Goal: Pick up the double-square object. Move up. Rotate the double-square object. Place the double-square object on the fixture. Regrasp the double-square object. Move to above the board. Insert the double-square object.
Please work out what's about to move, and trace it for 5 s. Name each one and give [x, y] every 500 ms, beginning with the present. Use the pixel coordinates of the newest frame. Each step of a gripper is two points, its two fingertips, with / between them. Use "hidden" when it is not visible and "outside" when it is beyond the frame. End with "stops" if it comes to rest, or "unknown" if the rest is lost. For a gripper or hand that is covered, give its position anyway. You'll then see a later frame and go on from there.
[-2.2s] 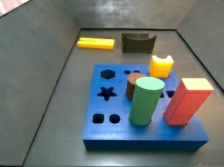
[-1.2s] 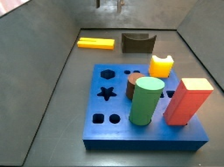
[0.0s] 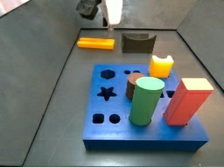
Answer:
yellow two-pronged block: [96, 43] [96, 43] [96, 43] [96, 43] [96, 43] [96, 43] [96, 42] [95, 41] [94, 33] [93, 30] [94, 31]
gripper: [111, 38]/[106, 29] [108, 45]/[110, 35] [100, 48]/[105, 38] [96, 50]/[99, 40] [95, 51]/[101, 41] [97, 48]/[99, 43] [97, 47]/[99, 43] [96, 46]/[99, 41] [96, 37]/[99, 33] [93, 35]/[97, 31] [92, 35]/[98, 32]

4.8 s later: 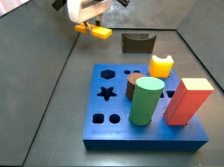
yellow two-pronged block: [93, 31] [95, 31] [95, 31] [94, 31] [94, 35] [95, 39] [95, 42] stops
gripper: [92, 35]/[98, 31] [91, 34]/[99, 32] [91, 34]/[99, 32] [91, 33]/[99, 33] [91, 38]/[99, 38] [86, 42]/[105, 42] [86, 35]/[105, 34] [85, 25]/[105, 24] [84, 26]/[104, 23] [86, 28]/[102, 23] [88, 29]/[99, 22]

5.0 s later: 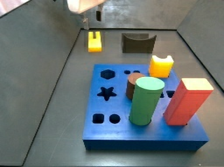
gripper: [88, 29]/[99, 22] [92, 29]/[96, 22] [95, 29]/[93, 22] [99, 29]/[90, 22] [102, 28]/[87, 23] [104, 27]/[85, 24] [104, 25]/[84, 25] [104, 31]/[84, 31] [104, 38]/[85, 38] [104, 43]/[86, 43] [99, 41]/[91, 41]

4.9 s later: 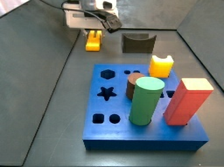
yellow two-pronged block: [94, 41] [93, 33] [93, 24] [92, 13] [91, 4] [90, 0] hidden hidden [121, 0] [129, 0] [135, 2]
gripper: [99, 43]/[91, 43] [99, 34]/[90, 34] [99, 27]/[90, 27] [99, 17]/[89, 17] [98, 4]/[88, 4] outside outside outside outside/[117, 1] [135, 3]/[124, 5] [143, 4]/[132, 5]

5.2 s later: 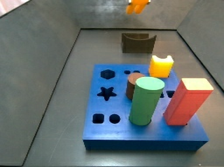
yellow two-pronged block: [138, 2] [141, 10] [140, 27] [139, 35] [139, 37] stops
gripper: [146, 4]/[135, 5] [146, 14]/[135, 14] [145, 32]/[135, 32] [145, 38]/[136, 37] [153, 32]/[131, 32] [156, 15]/[133, 16] [164, 1]/[138, 0] outside outside outside outside

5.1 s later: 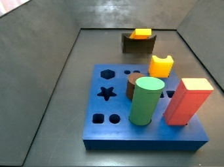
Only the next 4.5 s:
yellow two-pronged block: [140, 37] [140, 37] [140, 37] [140, 37] [140, 37] [140, 29] [140, 16] [141, 5] hidden hidden
gripper: outside outside outside [157, 8]/[132, 7] [154, 26]/[131, 26] [147, 31]/[137, 31] [148, 13]/[137, 13] outside outside outside

